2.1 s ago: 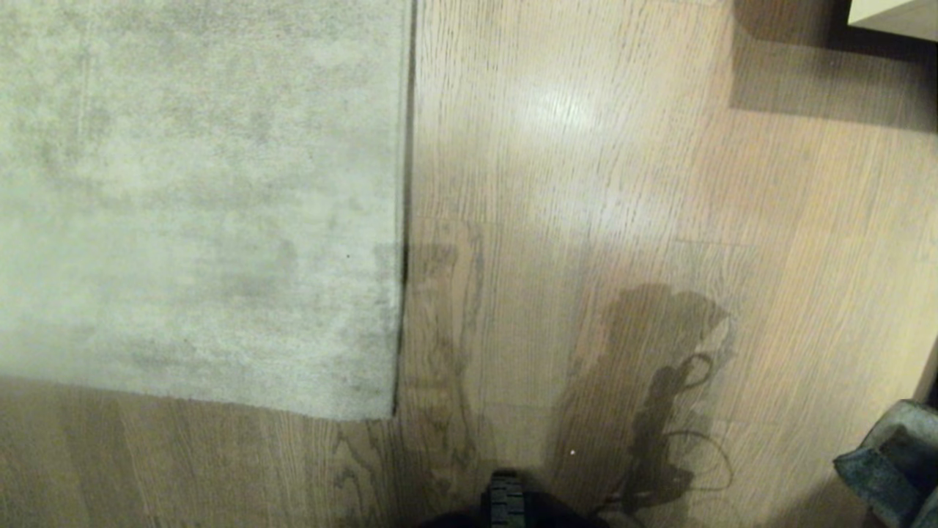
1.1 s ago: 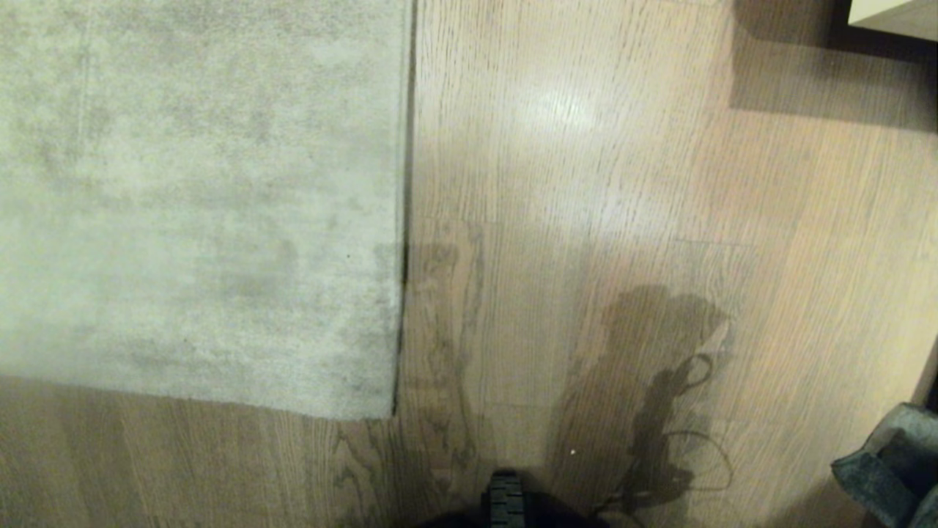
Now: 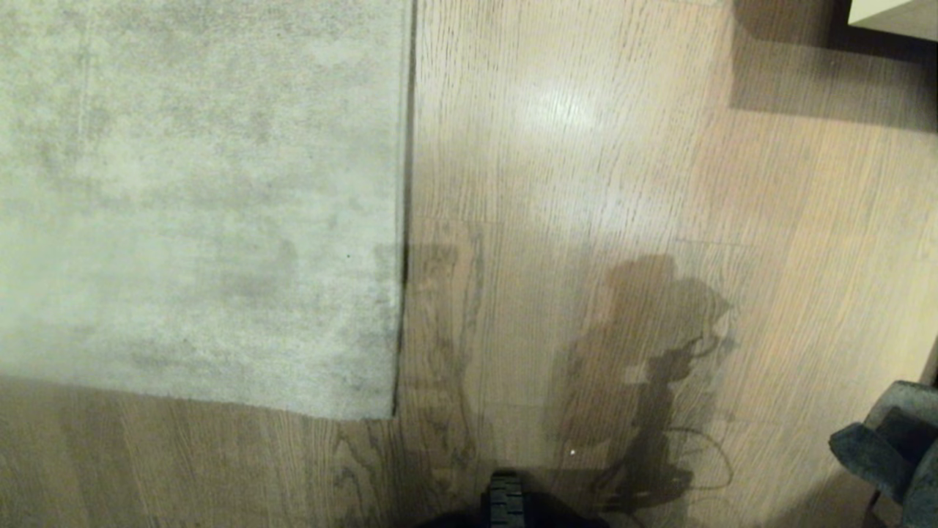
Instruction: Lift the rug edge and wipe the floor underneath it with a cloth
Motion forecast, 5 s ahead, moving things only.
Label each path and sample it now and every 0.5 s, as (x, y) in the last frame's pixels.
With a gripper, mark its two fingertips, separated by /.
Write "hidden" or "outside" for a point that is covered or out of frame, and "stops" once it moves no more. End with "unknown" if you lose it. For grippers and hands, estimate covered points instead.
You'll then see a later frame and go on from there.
dark grey cloth: (893, 453) (872, 419) (855, 381) (856, 321) (882, 268) (881, 246) (867, 244) (856, 242) stops
robot's right gripper: outside outside (883, 368)/(887, 368) (887, 316)/(891, 316) (917, 262)/(921, 263) (918, 252)/(923, 252) (905, 261)/(925, 264) (878, 266)/outside (863, 287)/outside (847, 294)/(934, 298) (848, 319)/outside

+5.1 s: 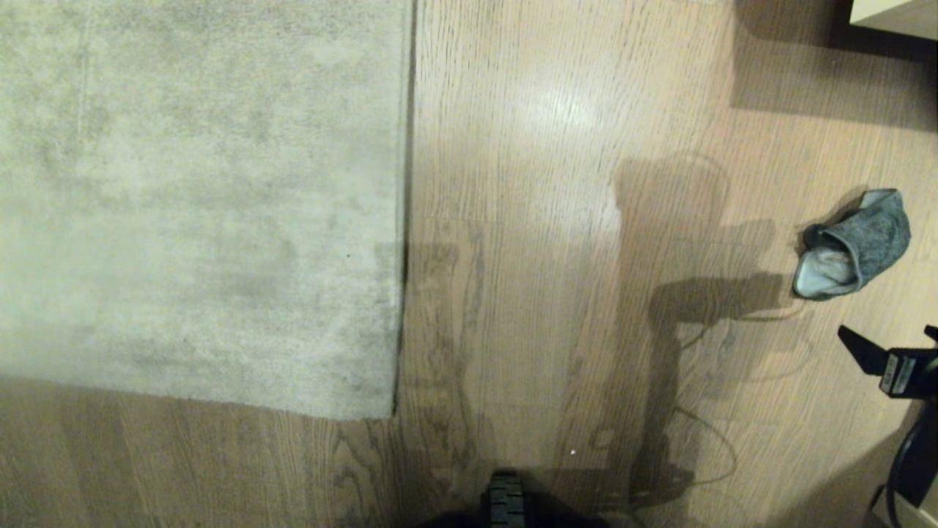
robot's right gripper: (846, 327)/outside (831, 360)/(919, 356) (843, 370)/(895, 364) (878, 401)/(880, 400) (920, 462)/(923, 462) outside outside outside outside outside outside

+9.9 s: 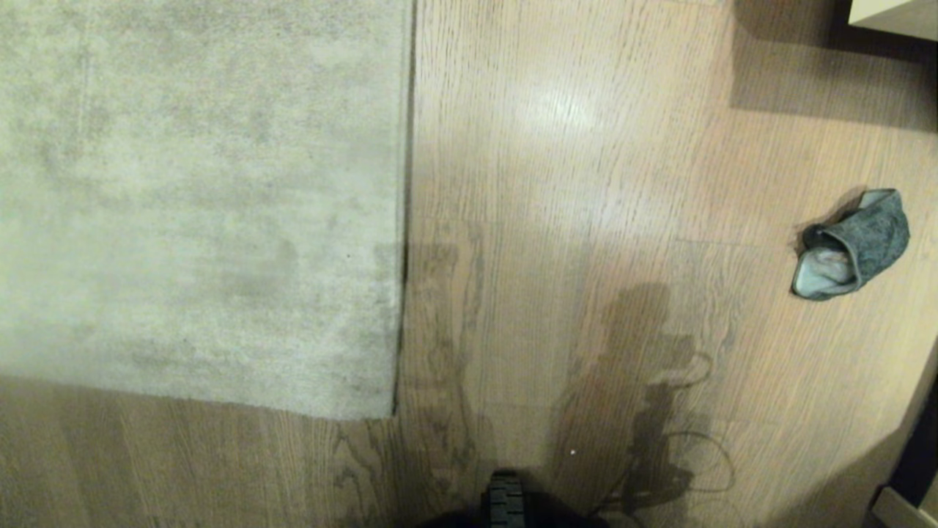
dark grey cloth: (854, 243) (854, 243) (838, 251) (805, 269) (778, 287) (756, 305) (739, 323) (724, 342) (713, 362) (704, 382) (697, 402)

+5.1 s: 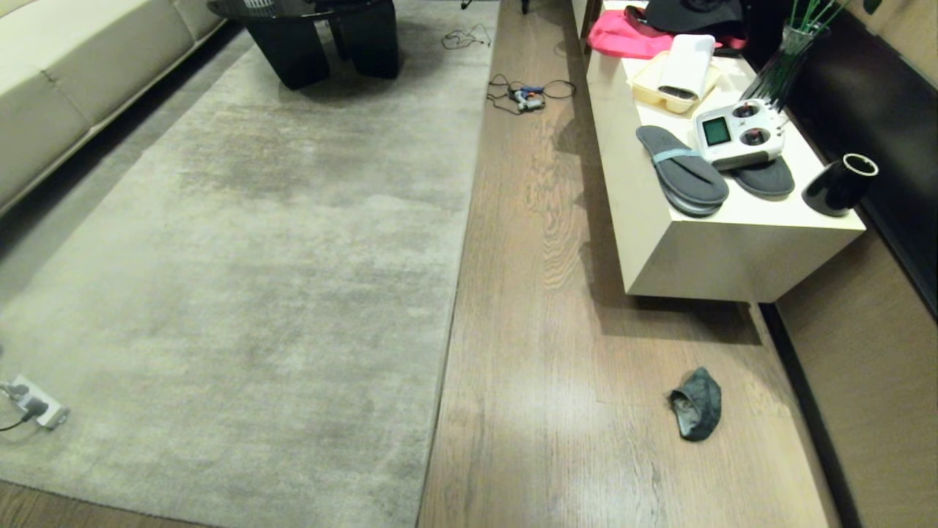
dark grey cloth: (696, 405) (692, 425) (689, 449) (687, 467) stops

